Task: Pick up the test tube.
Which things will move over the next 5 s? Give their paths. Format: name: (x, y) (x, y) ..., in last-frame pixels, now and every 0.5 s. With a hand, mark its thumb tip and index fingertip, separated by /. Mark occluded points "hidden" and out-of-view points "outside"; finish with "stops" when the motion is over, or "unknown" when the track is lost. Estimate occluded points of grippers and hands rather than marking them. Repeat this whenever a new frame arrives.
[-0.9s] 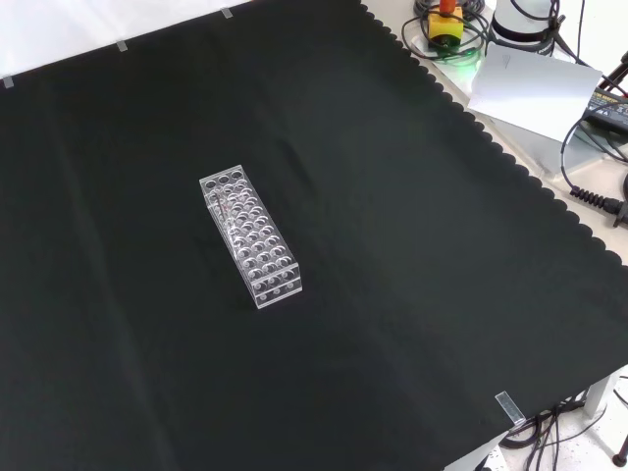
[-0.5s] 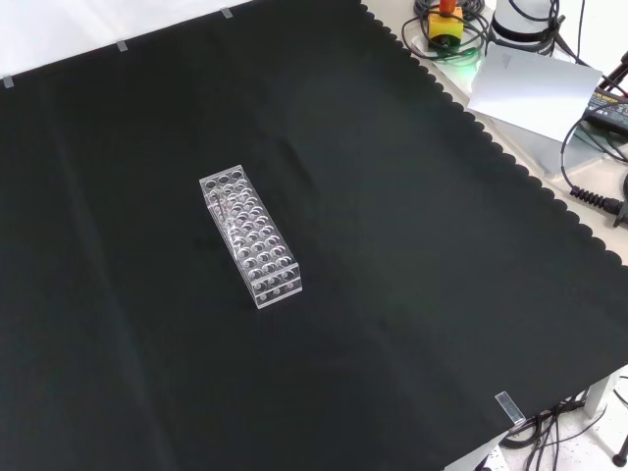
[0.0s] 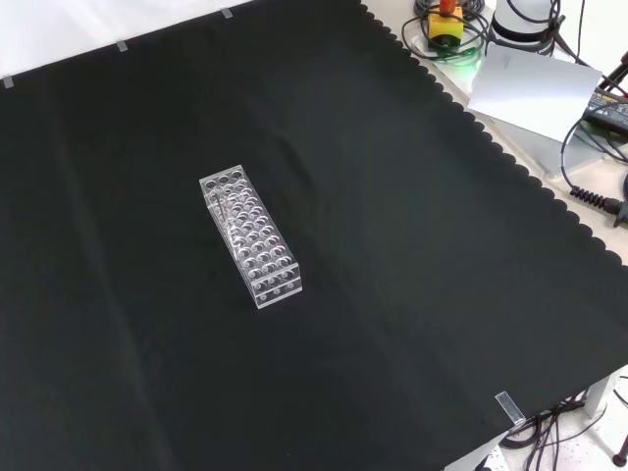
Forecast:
five-fingered robot hand: outside outside outside (259, 86)/(184, 82) (250, 133)/(176, 130) (252, 166)/(182, 172) (259, 187)/(192, 195) (249, 193)/(204, 200) (242, 199)/(211, 204) (239, 203)/(215, 207) (236, 204)/(209, 203)

